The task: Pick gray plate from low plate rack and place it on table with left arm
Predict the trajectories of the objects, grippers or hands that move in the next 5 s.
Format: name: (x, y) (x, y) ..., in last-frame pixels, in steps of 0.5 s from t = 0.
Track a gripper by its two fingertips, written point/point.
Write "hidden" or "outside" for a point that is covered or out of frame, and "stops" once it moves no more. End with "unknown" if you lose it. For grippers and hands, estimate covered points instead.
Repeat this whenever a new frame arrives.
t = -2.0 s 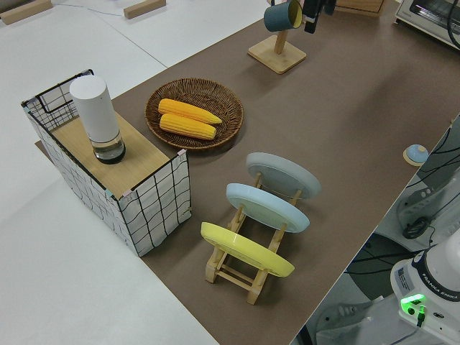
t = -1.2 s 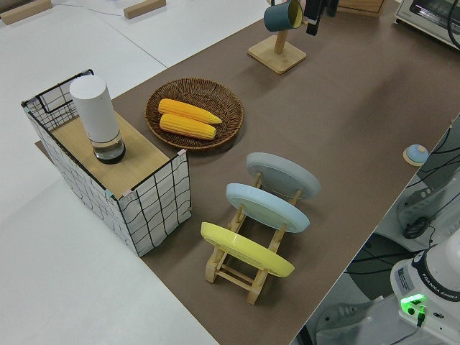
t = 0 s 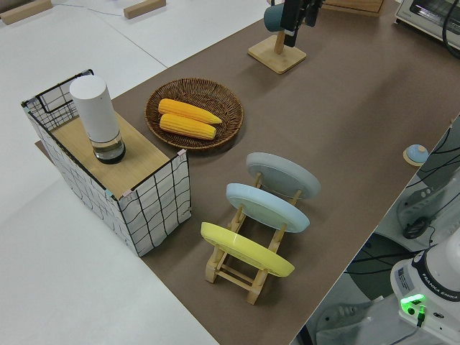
gray plate: (283, 176) (283, 176) (283, 176) (283, 176) (283, 176) (283, 176) (284, 175) (284, 173) (285, 172) (285, 161) (285, 150)
black robot gripper: (290, 45)/(310, 25) (291, 79)/(312, 59) (288, 108)/(308, 88) (282, 136)/(301, 116) (277, 156)/(296, 137) (275, 170)/(293, 150) (277, 170)/(290, 155) (279, 170)/(287, 160) (281, 169)/(284, 165) (282, 157)/(285, 153) (283, 145)/(286, 141)

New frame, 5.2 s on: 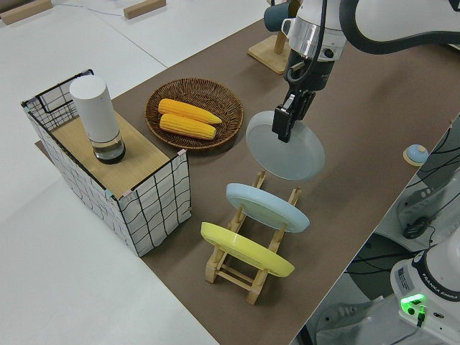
gray plate: (285, 145) (302, 127) (321, 112) (341, 102) (339, 119) (337, 126) (335, 132) (333, 138) (330, 146) (329, 148) (328, 149)
black robot gripper: (284, 140)/(287, 136) (300, 125)/(302, 120) (313, 115)/(316, 111) (324, 110)/(327, 105) (320, 128)/(323, 123) (318, 136)/(320, 132) (315, 143)/(317, 138) (312, 149)/(314, 144) (306, 159)/(311, 143) (292, 146)/(298, 126) (283, 115)/(295, 93)

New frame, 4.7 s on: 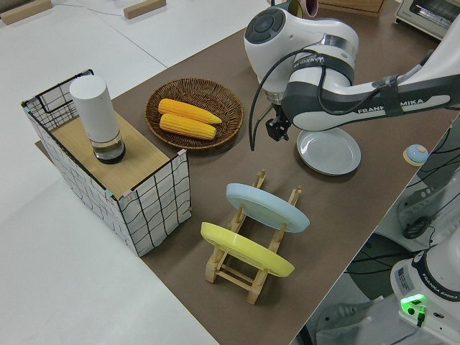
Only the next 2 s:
black robot gripper: (285, 139)/(291, 117) (282, 94)/(298, 73) (281, 55)/(305, 34) (285, 52)/(309, 32) (288, 50)/(313, 31)

